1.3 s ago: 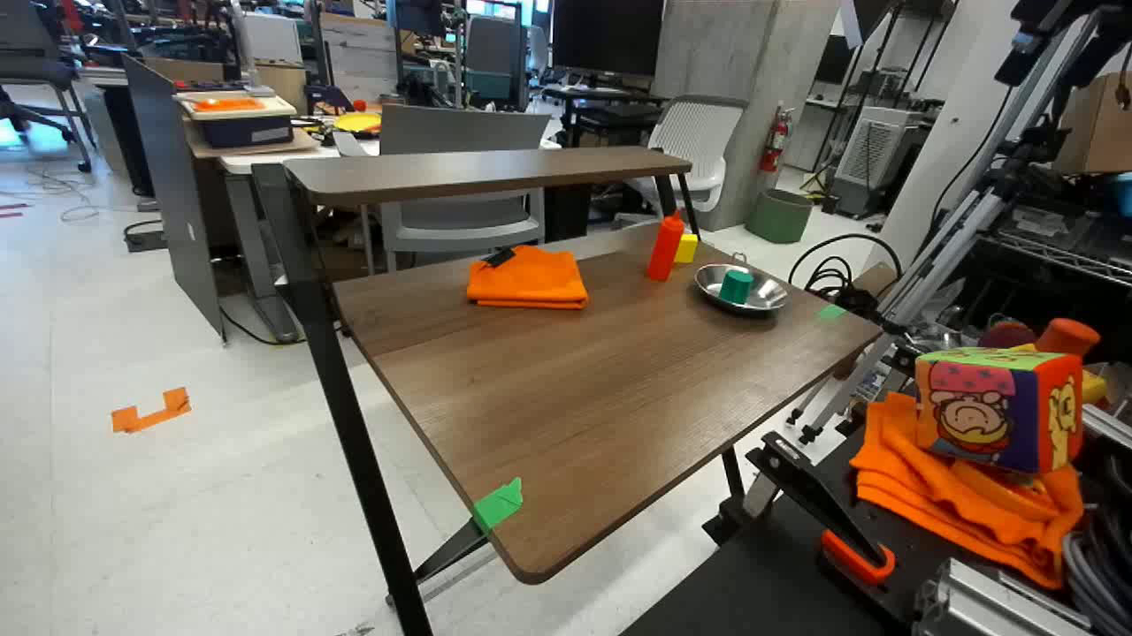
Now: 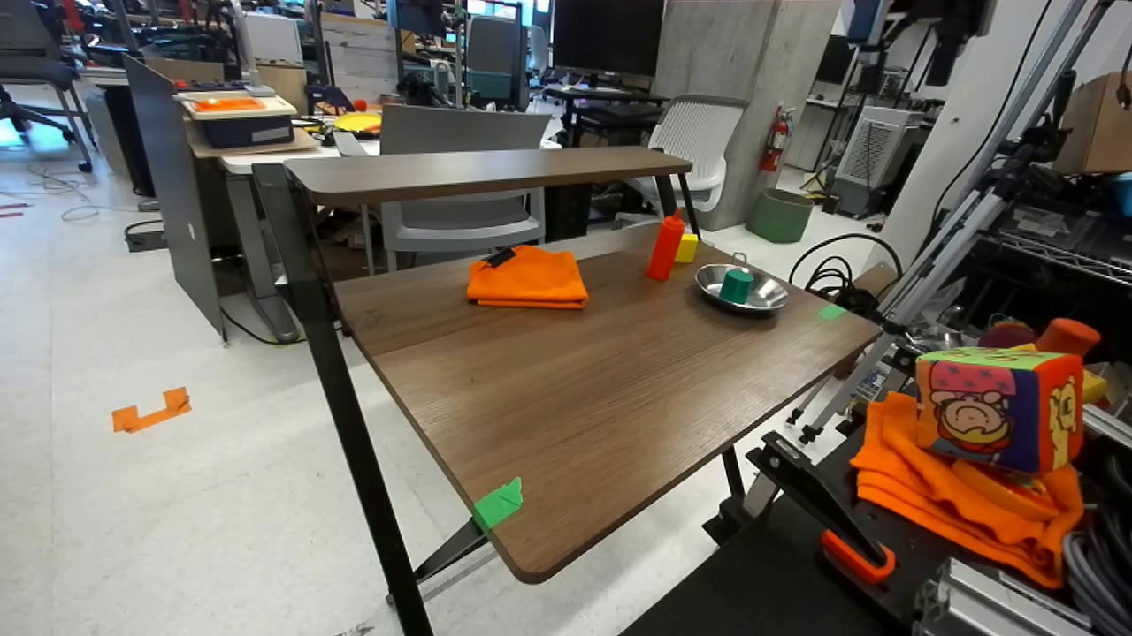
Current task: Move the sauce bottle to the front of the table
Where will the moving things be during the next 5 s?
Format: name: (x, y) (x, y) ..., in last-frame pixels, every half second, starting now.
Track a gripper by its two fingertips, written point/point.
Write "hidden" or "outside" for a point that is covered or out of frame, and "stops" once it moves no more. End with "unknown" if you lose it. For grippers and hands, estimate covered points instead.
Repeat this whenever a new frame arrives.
red sauce bottle: (665, 247) (665, 247) (665, 247) (665, 247) (666, 240) (666, 231) (662, 216) (625, 169) (615, 183) (650, 218) (688, 263)
gripper: (932, 85)/(868, 93) (798, 127)/(742, 138) (728, 172)/(678, 183) (690, 194)/(643, 209) (699, 221)/(654, 241) (692, 238)/(665, 251) (682, 214)/(665, 223) (645, 164)/(632, 172) (631, 177)/(625, 184) (670, 209)/(670, 216) (728, 261)/(736, 271)

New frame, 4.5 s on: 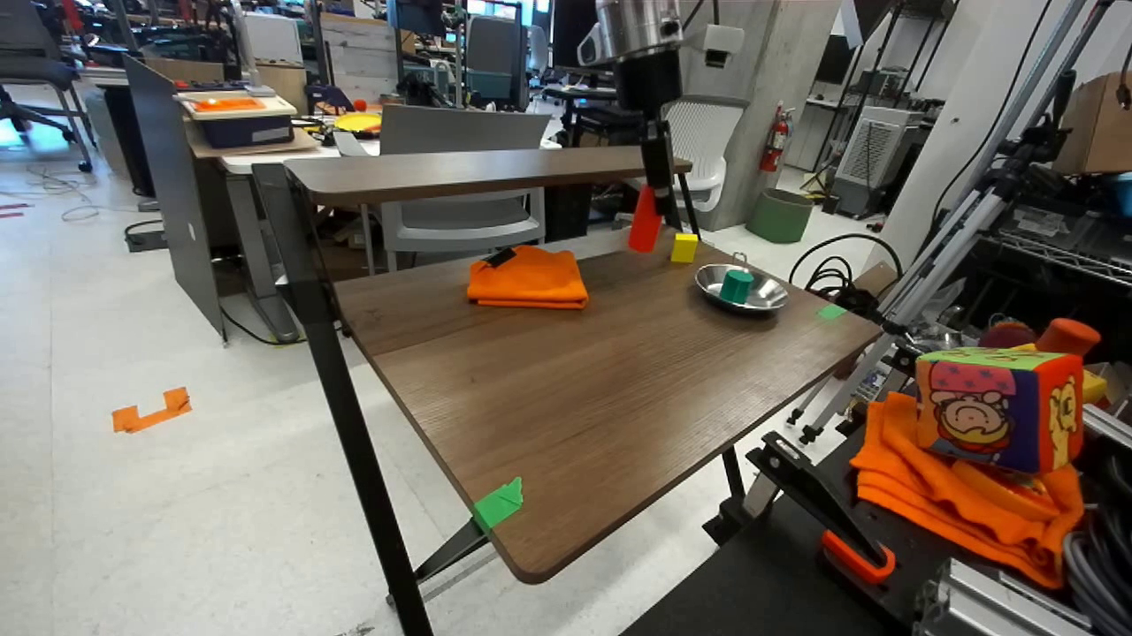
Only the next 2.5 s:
red sauce bottle: (647, 216) (686, 260) (724, 304) (756, 339) stops
gripper: (667, 206)/(666, 213) (724, 256)/(731, 266) (782, 321)/(793, 336) (773, 325)/(778, 343) (778, 314)/(782, 343) (817, 237)/(809, 279)

